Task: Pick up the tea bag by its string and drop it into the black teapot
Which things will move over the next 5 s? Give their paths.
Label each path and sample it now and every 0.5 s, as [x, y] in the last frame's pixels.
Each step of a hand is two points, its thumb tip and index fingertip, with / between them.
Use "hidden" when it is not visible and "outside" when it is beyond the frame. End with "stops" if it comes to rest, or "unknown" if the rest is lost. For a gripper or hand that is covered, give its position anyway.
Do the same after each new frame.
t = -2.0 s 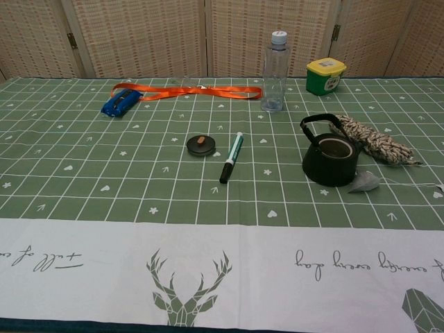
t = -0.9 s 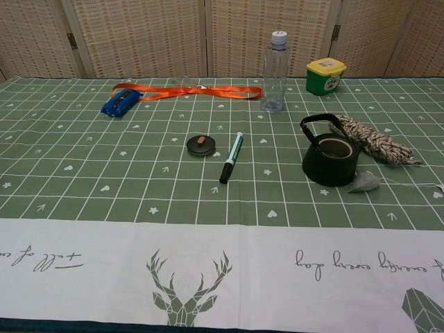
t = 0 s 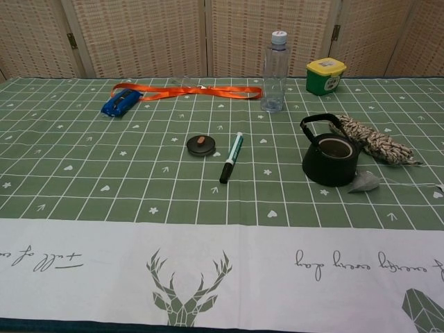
five-fingered robot hand: outside outside outside outside outside [443, 189]/[442, 179] [443, 191]/[439, 183] [443, 189]/[441, 183] [443, 179]/[443, 174] outside outside

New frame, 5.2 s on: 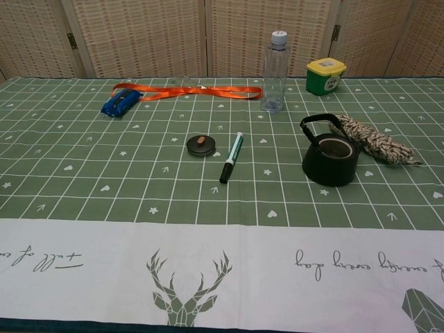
pyramid tea bag: hidden [379, 98] [335, 117] [397, 128] [310, 129] [322, 143] [355, 140] [339, 136] [329, 139] [334, 148] [334, 148]
five-fingered robot hand: outside outside [402, 22]/[409, 12] [383, 41]/[388, 31] [377, 52]/[382, 42] [375, 62]/[381, 53] [379, 58]/[386, 48] [360, 56]/[366, 46] [352, 63]/[357, 54] [366, 87]/[371, 78] [403, 111]/[396, 101]

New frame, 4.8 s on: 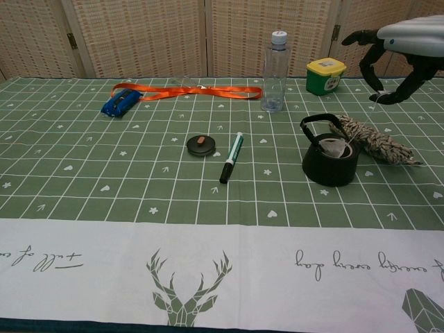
five-fingered robot hand: [376, 100]/[381, 91] [443, 128]/[418, 116] [443, 111]/[443, 92] [443, 108]/[414, 87] [443, 121]/[388, 91] [425, 140]/[370, 112] [409, 153]/[366, 133] [392, 161]/[353, 142] [377, 166]/[343, 148] [364, 174]/[332, 156] outside

